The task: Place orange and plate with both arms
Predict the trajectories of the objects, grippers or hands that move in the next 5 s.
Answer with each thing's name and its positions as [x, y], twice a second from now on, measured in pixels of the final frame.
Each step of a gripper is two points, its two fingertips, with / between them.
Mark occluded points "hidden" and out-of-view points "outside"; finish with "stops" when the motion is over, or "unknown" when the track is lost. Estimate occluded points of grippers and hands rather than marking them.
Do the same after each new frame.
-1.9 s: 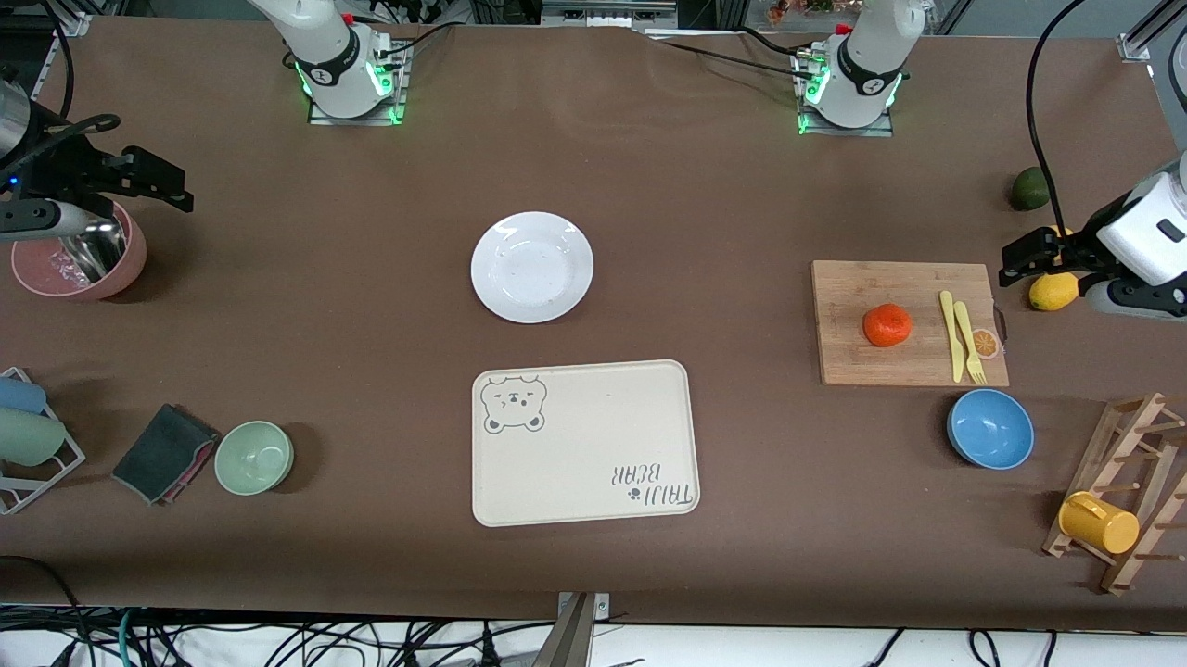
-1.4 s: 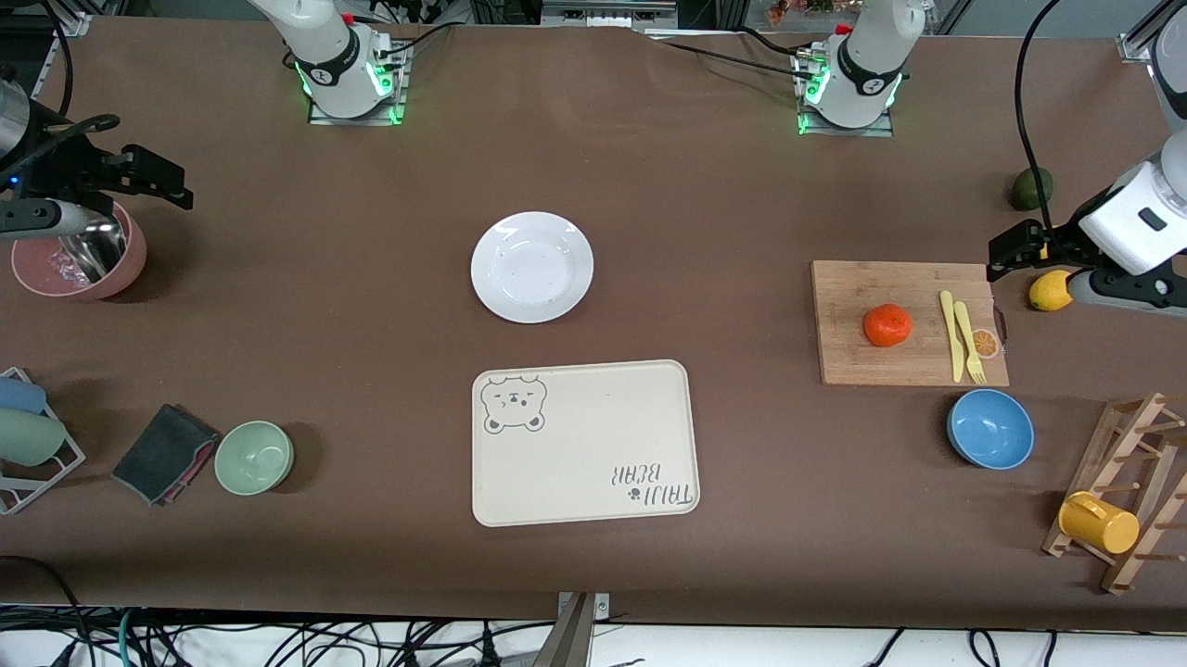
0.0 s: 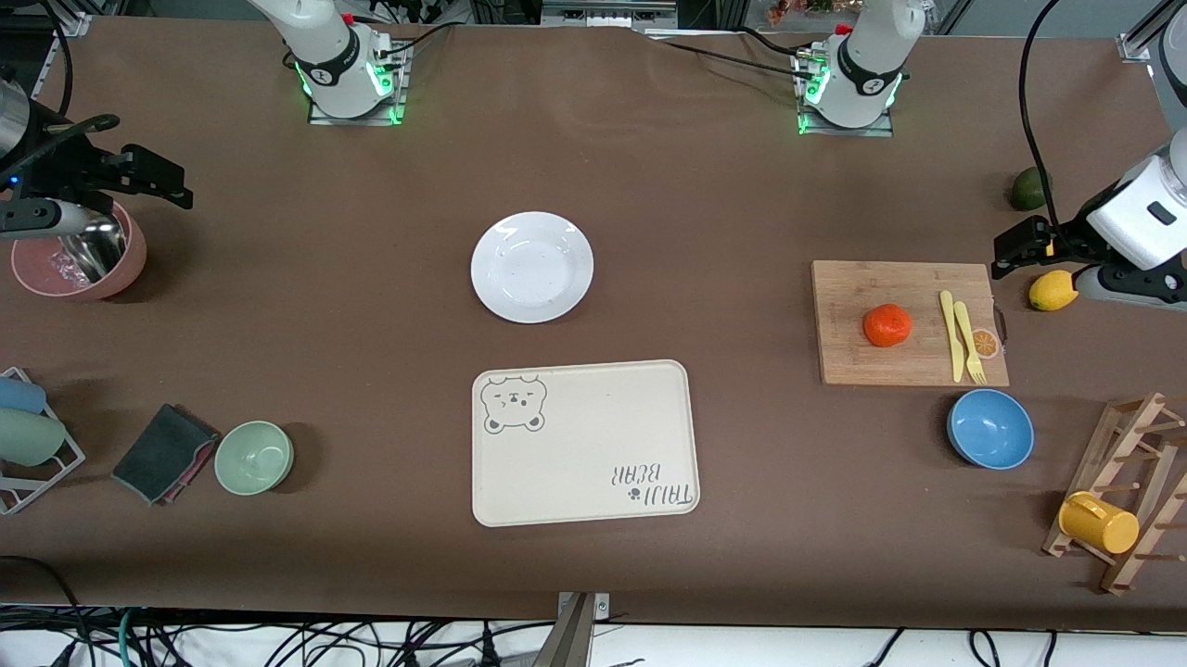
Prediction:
orange: [887, 324] [887, 324] [887, 324] [887, 324] [887, 324] [887, 324] [888, 324] [877, 322] [829, 332] hidden hidden
robot's left gripper: [997, 271]/[1071, 282] [997, 271]/[1071, 282] [985, 284]/[1055, 294] [924, 346]/[978, 353] [889, 349]/[939, 352] [871, 340]/[917, 340] [863, 331]/[906, 330] [860, 327]/[895, 323] [776, 341]/[812, 329] [612, 323]/[644, 303] [532, 289]/[563, 270]

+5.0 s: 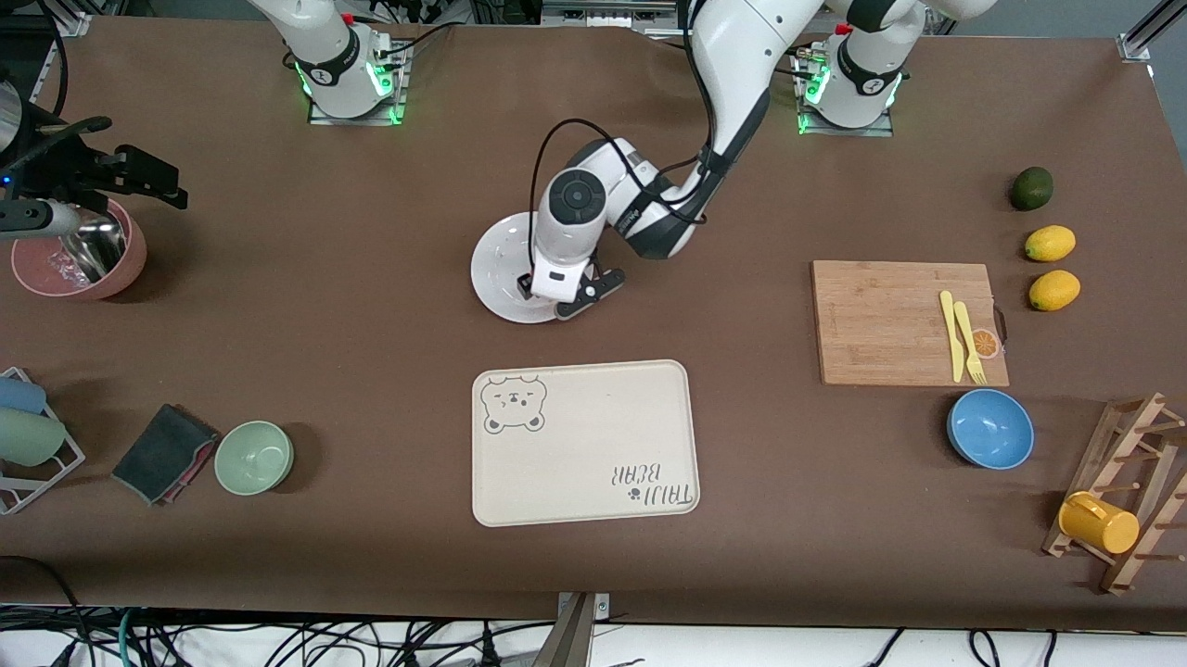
robot's left gripper: [535, 290]/[566, 272] [509, 275]/[539, 260] [521, 286]/[561, 262] [636, 349]/[674, 314] [784, 384]/[830, 357] [880, 358]/[935, 354] [948, 342]/[1009, 356] [959, 316]/[1021, 334] [940, 323]/[1004, 331] [933, 325]/[997, 333] [941, 318]/[1007, 327]
robot's right gripper: [109, 206]/[181, 201] [109, 206]/[181, 201] [109, 206]/[181, 201] [107, 206]/[179, 201] [105, 206]/[177, 202] [109, 211]/[179, 207] [139, 232]/[205, 228] [147, 237]/[215, 232] [161, 238]/[224, 228] [302, 275]/[340, 261] [391, 265]/[418, 248]

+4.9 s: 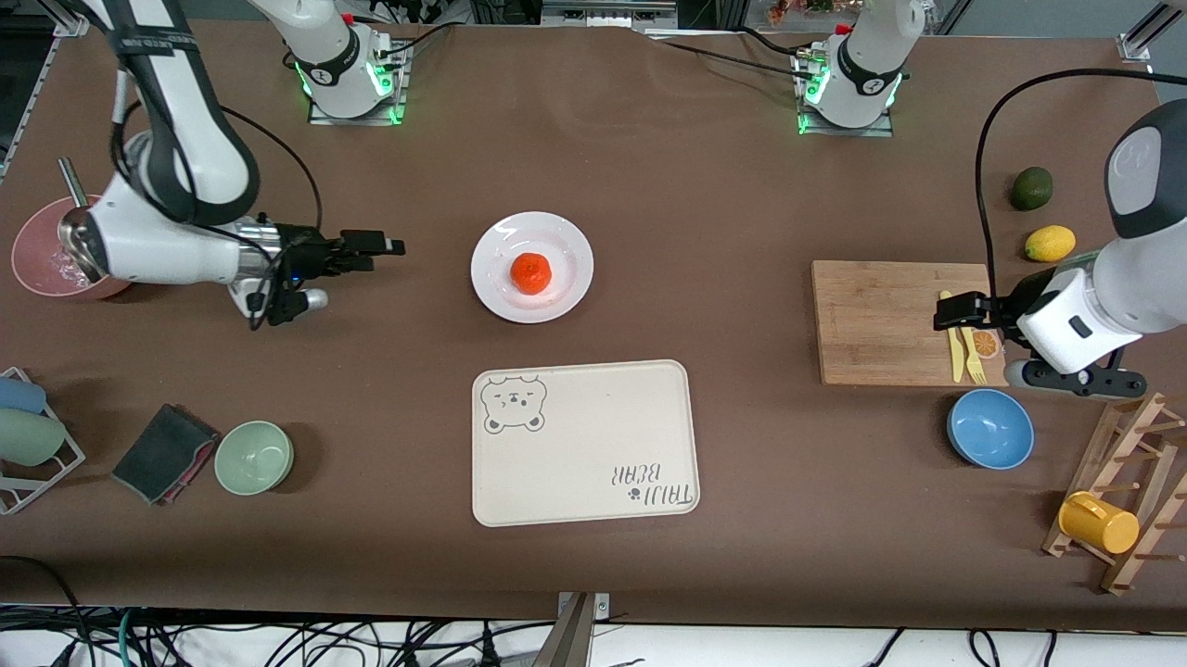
orange: [530, 272] [530, 272] [530, 272] [530, 272] [531, 272] [533, 272] [537, 272] [538, 272] [538, 272] [541, 282] [548, 330]
white plate: [532, 267] [532, 267] [532, 267] [532, 267] [533, 267] [535, 267] [538, 267] [540, 267] [540, 267] [541, 276] [550, 321]
robot's left gripper: [938, 321]/[1004, 330] [937, 316]/[1004, 324] [942, 310]/[1013, 316] [948, 310]/[1019, 316] [961, 272]/[1033, 278] [970, 230]/[1043, 236] [981, 210]/[1056, 217] [988, 200]/[1063, 206] [997, 202]/[1073, 206] [1023, 187]/[1099, 189] [1015, 185]/[1091, 188]
robot's right gripper: [375, 264]/[403, 248] [437, 268]/[463, 251] [458, 275]/[483, 261] [468, 275]/[492, 264] [482, 276]/[501, 266] [488, 276]/[500, 268] [492, 275]/[499, 269] [496, 273]/[499, 271] [497, 273]/[499, 271] [498, 282]/[500, 280] [502, 325]/[503, 324]

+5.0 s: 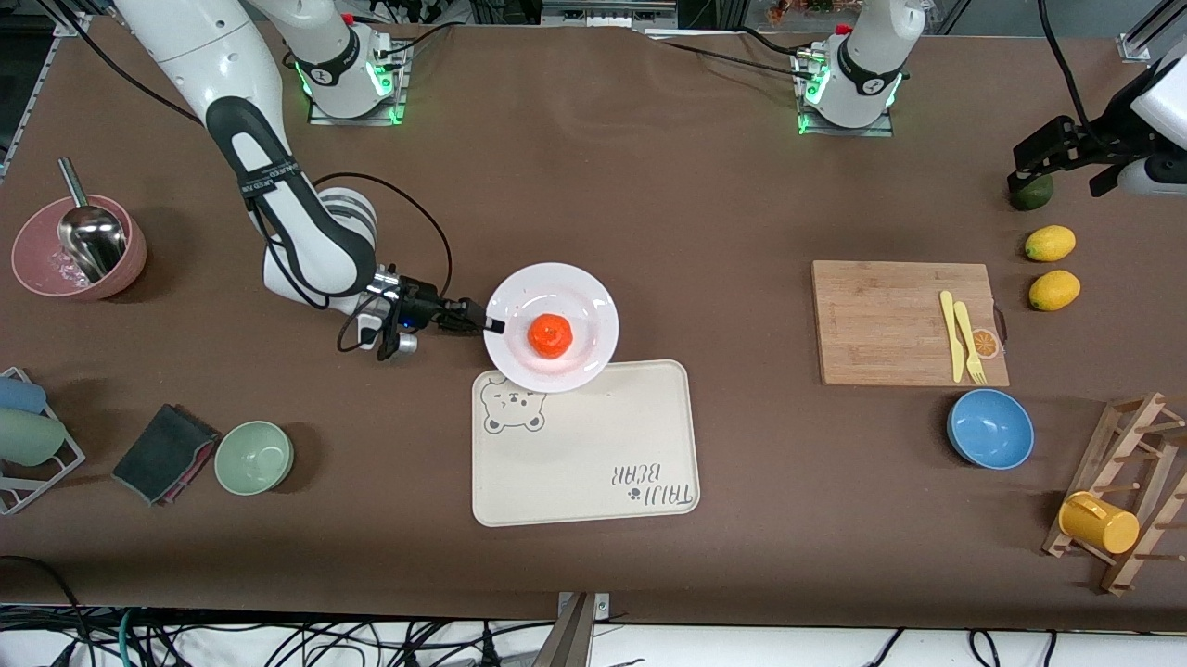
orange: [549, 335] [555, 377] [558, 404] [556, 409] stops
white plate: [551, 326] [557, 368] [559, 394] stops
robot's left gripper: [1013, 185]/[1089, 188] [1001, 199]/[1075, 202] [995, 208]/[1068, 212] [1003, 217]/[1077, 220] [1005, 225]/[1079, 229] stops
robot's right gripper: [504, 329]/[505, 328] [519, 380]/[520, 380] [515, 392]/[515, 392] [511, 394]/[512, 394] [504, 397]/[512, 395] [483, 409]/[504, 398] [443, 410]/[467, 390] [339, 386]/[365, 356] [241, 311]/[285, 284] [124, 226]/[189, 211] [112, 235]/[180, 222]

